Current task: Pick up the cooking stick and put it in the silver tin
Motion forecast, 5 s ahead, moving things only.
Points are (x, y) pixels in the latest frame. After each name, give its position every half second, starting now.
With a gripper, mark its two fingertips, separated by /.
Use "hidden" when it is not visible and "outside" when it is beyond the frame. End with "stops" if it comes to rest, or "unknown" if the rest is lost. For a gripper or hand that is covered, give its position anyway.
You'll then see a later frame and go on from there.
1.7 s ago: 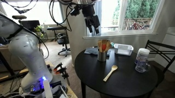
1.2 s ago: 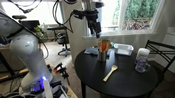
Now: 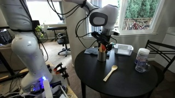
gripper: (106, 53)/(99, 48) (108, 55)/(101, 50) (108, 55)/(101, 50) (114, 58)/(106, 54) (113, 62)/(105, 60) (115, 72)/(107, 68) (118, 72)/(111, 68) (115, 71)/(108, 68) (114, 73)/(107, 69) (114, 74)/(107, 71) (115, 73)/(109, 71)

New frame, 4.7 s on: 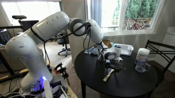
light wooden slotted spoon: (111, 73) (110, 73) (112, 73) (114, 71) (119, 64) (122, 57) (122, 52) (120, 48) (116, 43) (110, 39) (106, 40)
gripper: (115, 74)/(107, 71) (114, 73)/(110, 72) (113, 73)/(112, 72) (116, 70)/(114, 70) (122, 63)/(120, 63) (123, 57)/(121, 57) (124, 51)/(122, 51) (121, 46)/(120, 47) (117, 42)/(115, 43) (111, 39)/(109, 39) (105, 39)/(104, 39)

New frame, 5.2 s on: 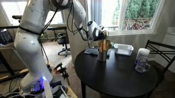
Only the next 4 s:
light wooden slotted spoon: (105, 40) (109, 37) (109, 37) (106, 37) (104, 40) (105, 43) (105, 43) (105, 44) (104, 45)
gripper: (105, 39)/(104, 39) (110, 36)/(108, 36) (110, 36)/(108, 36) (106, 34)/(105, 35) (105, 36)/(103, 36) (108, 37)/(103, 37) (110, 37)/(104, 37) (109, 39)/(103, 39) (109, 38)/(102, 38)

